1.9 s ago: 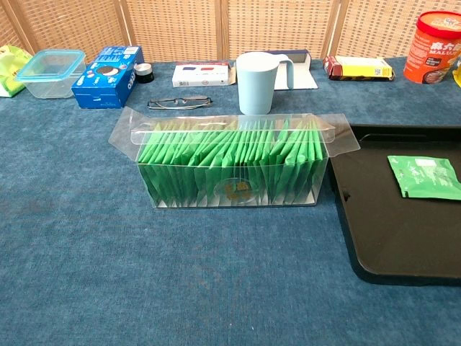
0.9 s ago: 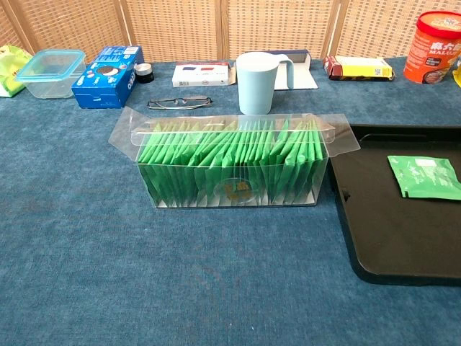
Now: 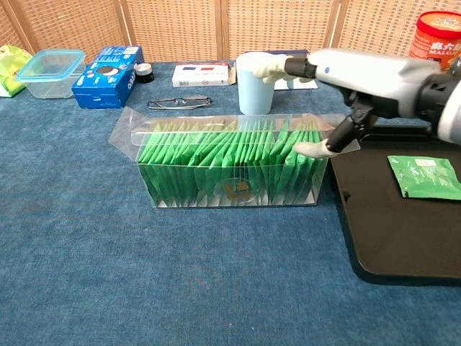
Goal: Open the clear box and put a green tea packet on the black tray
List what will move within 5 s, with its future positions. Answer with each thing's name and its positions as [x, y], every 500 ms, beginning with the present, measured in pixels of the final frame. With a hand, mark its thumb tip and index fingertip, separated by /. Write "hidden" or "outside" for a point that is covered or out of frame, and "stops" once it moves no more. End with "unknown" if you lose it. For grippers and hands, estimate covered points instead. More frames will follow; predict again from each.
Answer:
clear plastic box: [234, 157] [234, 157] [234, 153] [233, 143] [235, 133] [243, 132] [245, 135] stops
green tea packet: [274, 160] [274, 160] [274, 160] [274, 160] [277, 160] [285, 159] stops
five-fingered robot hand: [295, 148]/[254, 74] [267, 146]/[230, 77] [261, 123]/[229, 69] [267, 93]/[245, 71] [275, 66]/[268, 75] [281, 63]/[275, 70] [286, 74]/[268, 58] [289, 75]/[261, 31] [292, 108]/[256, 60] [293, 143]/[254, 103] [291, 152]/[252, 117]

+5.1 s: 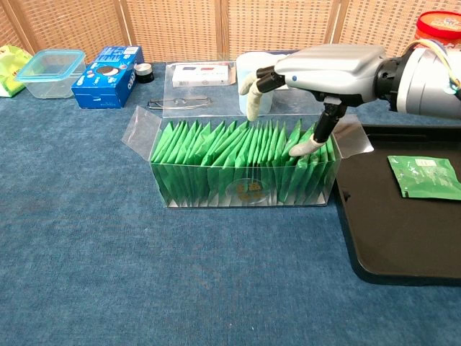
green tea packet: [285, 161] [280, 163] [271, 163] [268, 163] [266, 160] [265, 158] [265, 157] [263, 155] [262, 145] [268, 119] [311, 67]
five-fingered robot hand: [290, 153]/[251, 119] [275, 162]/[230, 125] [262, 159]/[216, 120] [257, 161]/[213, 123] [249, 142]/[216, 119] [246, 132]/[227, 122] [245, 130]/[238, 128] [243, 127]/[241, 126] [248, 110]/[246, 109] [262, 80]/[260, 79] [322, 24]/[320, 21]

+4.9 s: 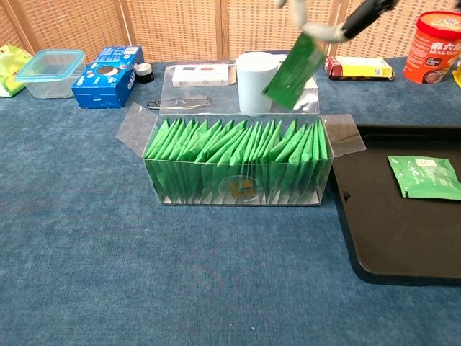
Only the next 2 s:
green tea packet: [295, 71] [379, 52] [448, 76] [454, 186] [460, 190]
five-fingered robot hand: [304, 28]/[302, 25] [395, 6]/[393, 3] outside outside outside

